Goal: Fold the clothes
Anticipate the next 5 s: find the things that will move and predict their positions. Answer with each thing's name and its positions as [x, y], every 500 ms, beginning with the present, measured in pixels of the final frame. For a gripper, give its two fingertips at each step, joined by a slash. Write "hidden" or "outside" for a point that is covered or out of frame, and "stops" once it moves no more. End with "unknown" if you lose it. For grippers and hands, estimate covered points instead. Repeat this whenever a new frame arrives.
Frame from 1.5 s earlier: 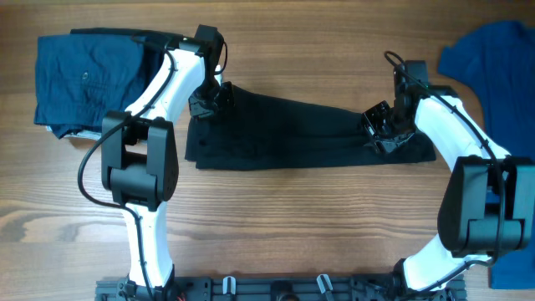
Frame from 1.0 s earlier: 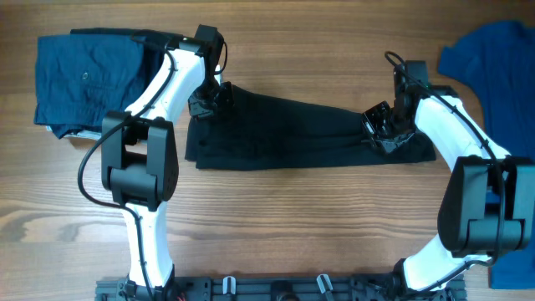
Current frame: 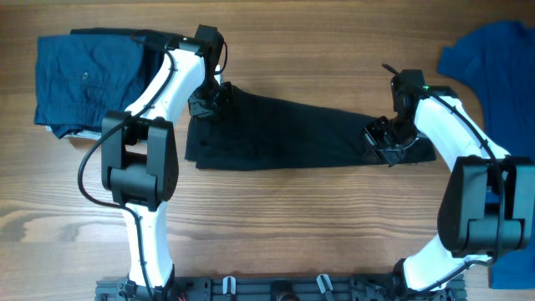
robot's right gripper: [366, 157]/[366, 157] [364, 159]/[371, 166] [372, 124]/[391, 140] [405, 129]/[411, 135] [395, 130]/[395, 130] [397, 161]/[397, 161] [417, 149]/[418, 149] [424, 138]/[436, 142] [421, 142]/[431, 147] [413, 145]/[423, 149] [417, 146]/[430, 151]

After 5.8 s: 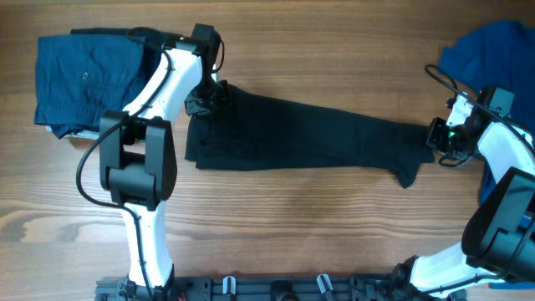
robot's left gripper: [214, 117]/[221, 116] [214, 117]/[221, 116] [214, 117]/[221, 116] [214, 117]/[221, 116] [213, 117]/[221, 115] [214, 116]/[221, 115] [217, 113]/[217, 113] [209, 67]/[209, 67] [214, 91]/[214, 91] [201, 63]/[205, 62] [181, 64]/[200, 60]
robot's right gripper: [421, 139]/[431, 143] [421, 137]/[431, 141] [421, 130]/[431, 134] [420, 133]/[429, 136] [425, 134]/[426, 134] [435, 108]/[435, 108] [416, 109]/[436, 116] [422, 87]/[432, 89] [387, 111]/[395, 112] [397, 99]/[416, 102] [408, 118]/[430, 120]

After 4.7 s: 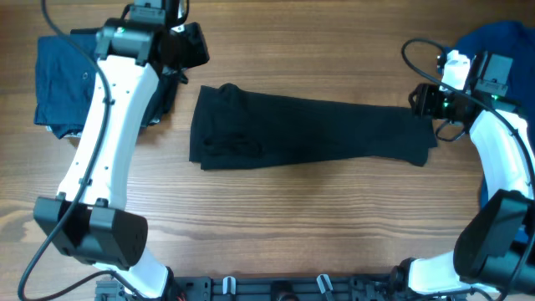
black trousers: [299, 130] [299, 130] [299, 130] [299, 130] [299, 129] [304, 129] [321, 130] [332, 128] [313, 128] [303, 128] [303, 128]
robot's left gripper: [183, 54]/[200, 49] [180, 68]/[200, 63] stops
robot's right gripper: [412, 99]/[435, 101] [404, 127]/[426, 129] [412, 126]/[436, 129] [411, 130]/[433, 133] [407, 127]/[431, 131] [417, 125]/[418, 125] [456, 135]/[457, 136] [448, 108]/[449, 108] [366, 105]/[367, 105] [330, 123]/[333, 124] [311, 115]/[331, 120]

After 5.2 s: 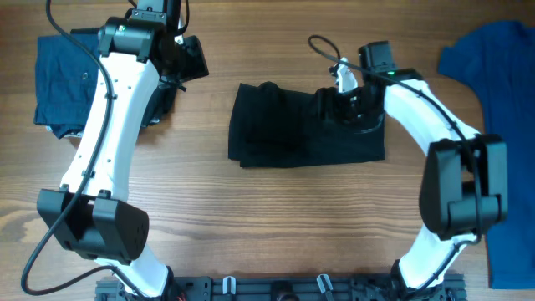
black trousers: [303, 128] [303, 128] [303, 128] [303, 128] [303, 128] [303, 128] [303, 128] [303, 128] [303, 128] [303, 128] [326, 127]
robot's left gripper: [179, 71]/[201, 66] [181, 69]/[199, 65] [181, 69]/[199, 65] [185, 64]/[197, 61] [228, 75]/[232, 74] [274, 79]/[277, 79] [262, 99]/[262, 99] [256, 67]/[257, 67] [201, 61]/[222, 57] [183, 67]/[204, 62] [183, 73]/[203, 68]
robot's right gripper: [305, 113]/[325, 117] [327, 129]/[327, 129] [328, 149]/[328, 149] [338, 91]/[341, 91] [324, 114]/[326, 114] [338, 98]/[340, 98] [364, 113]/[366, 114] [368, 103]/[382, 104] [374, 126]/[391, 127] [372, 132]/[384, 133] [391, 131]/[392, 131]

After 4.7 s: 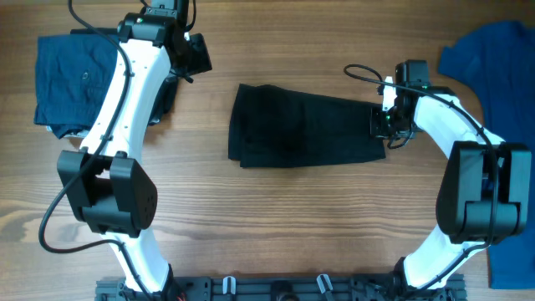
black trousers: [303, 128] [341, 126] [366, 121] [356, 122] [345, 124] [342, 123] stops
robot's left gripper: [183, 67]/[204, 62] [182, 74]/[204, 69] [181, 74]/[205, 68] [181, 74]/[205, 68] [181, 76]/[205, 70] [181, 76]/[205, 70] [221, 56]/[221, 56] [318, 81]/[318, 81] [322, 94]/[322, 94] [310, 79]/[310, 79] [301, 46]/[301, 46]
robot's right gripper: [377, 132]/[377, 132] [419, 128]/[420, 128] [441, 106]/[442, 106] [391, 98]/[392, 98] [342, 103]/[343, 103] [305, 115]/[316, 115] [344, 93]/[352, 93] [353, 120]/[353, 120] [347, 140]/[348, 140] [345, 156]/[346, 156] [349, 109]/[351, 109]

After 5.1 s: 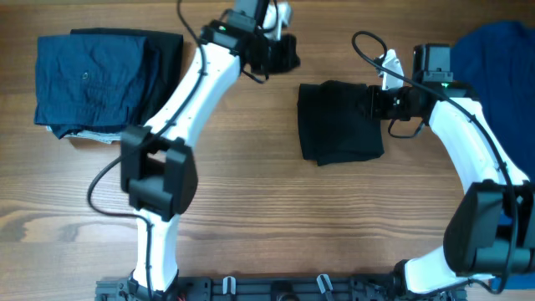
robot's left gripper: [301, 61]/[301, 61] [307, 104]/[307, 104] [308, 95]/[308, 95] [313, 91]/[314, 91] [314, 97]/[314, 97] [309, 71]/[309, 71] [316, 115]/[316, 115] [304, 145]/[304, 145] [278, 109]/[307, 106] [294, 127]/[330, 123] [296, 128]/[332, 127]
robot's right gripper: [353, 104]/[355, 104] [347, 101]/[348, 101] [349, 90]/[350, 90] [350, 122]/[351, 122] [343, 147]/[343, 147] [348, 128]/[348, 128] [371, 103]/[371, 103] [368, 111]/[368, 111] [379, 104]/[380, 104] [377, 113]/[378, 113] [368, 121]/[368, 121]

